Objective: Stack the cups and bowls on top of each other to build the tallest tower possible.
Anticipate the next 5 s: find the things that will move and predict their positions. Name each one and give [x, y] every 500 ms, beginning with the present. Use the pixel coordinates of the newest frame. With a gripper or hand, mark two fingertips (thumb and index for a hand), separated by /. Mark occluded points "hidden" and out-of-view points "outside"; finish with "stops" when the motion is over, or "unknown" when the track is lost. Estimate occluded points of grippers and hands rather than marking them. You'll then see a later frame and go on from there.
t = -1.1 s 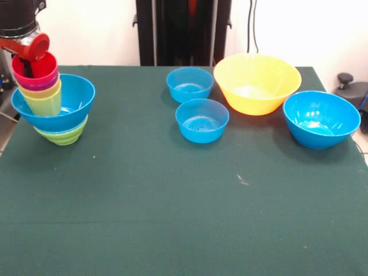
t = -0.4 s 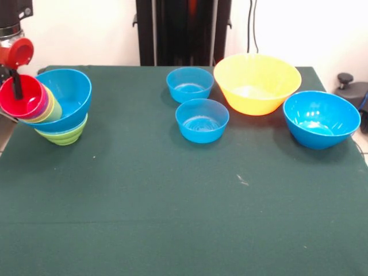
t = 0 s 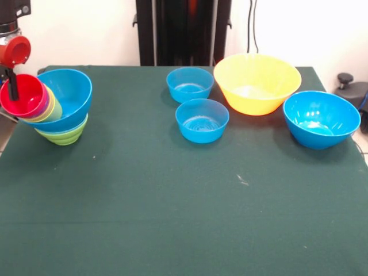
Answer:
red cup: [28, 98] [28, 98] [30, 99] [45, 99] [65, 94] [75, 89] [72, 85] [66, 82] [58, 83] [54, 105] [69, 135]
purple cup: [32, 100] [32, 100] [34, 101] [46, 101] [62, 97] [69, 93] [68, 90] [64, 87] [56, 88] [52, 111] [69, 142]
orange cup: [38, 103] [38, 103] [40, 104] [48, 104] [58, 101] [63, 99] [62, 96] [60, 94] [53, 96] [50, 119] [68, 151]
light green cup: [45, 107] [45, 107] [46, 107] [50, 107] [53, 106] [54, 105] [55, 104] [55, 103] [49, 105] [48, 129] [67, 163]
large blue bowl: [53, 100] [53, 100] [54, 100] [54, 100] [54, 100] [53, 101] [54, 101] [54, 103] [50, 110] [48, 135] [64, 161]
small light blue bowl: [61, 120] [61, 120] [61, 120] [61, 120] [62, 119] [62, 119] [61, 120] [61, 120] [58, 126] [56, 153] [70, 181]
green ribbed bowl: [62, 125] [62, 125] [62, 125] [62, 125] [63, 124] [62, 124] [62, 125] [61, 125] [59, 131] [57, 158] [70, 186]
human hand: outside outside outside outside outside [41, 102]/[66, 120] [62, 124]/[76, 112] [45, 129]/[55, 120] [52, 129]/[72, 135] [67, 158]/[84, 152] [94, 189]/[106, 183]
gripper: [14, 100]/outside [20, 103]/[2, 97] [25, 104]/[8, 97] [41, 100]/[24, 94] [62, 91]/[45, 85] [73, 86]/[56, 81] [74, 83]/[59, 77] [72, 81]/[57, 75] [69, 77]/[54, 71] stops

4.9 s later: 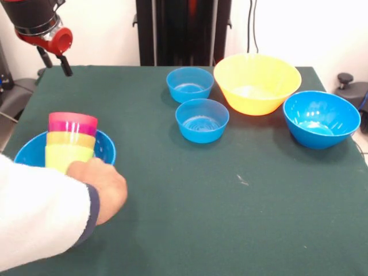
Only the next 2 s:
red cup: [72, 136] [58, 130] [101, 113] [167, 159] [175, 172]
purple cup: [71, 143] [58, 137] [101, 121] [164, 166] [172, 179]
orange cup: [70, 152] [58, 147] [102, 131] [161, 175] [168, 189]
light green cup: [69, 164] [58, 158] [103, 144] [156, 188] [162, 201]
large blue bowl: [65, 162] [59, 156] [107, 143] [155, 184] [164, 198]
small light blue bowl: [70, 181] [67, 178] [67, 177] [67, 177] [56, 176]
green ribbed bowl: [71, 186] [68, 183] [68, 183] [68, 182] [57, 182]
human hand: [95, 185]/[109, 184] [90, 205]/[95, 178] [129, 172]/[141, 158] [177, 206]/[192, 225] [114, 188]/[127, 208]

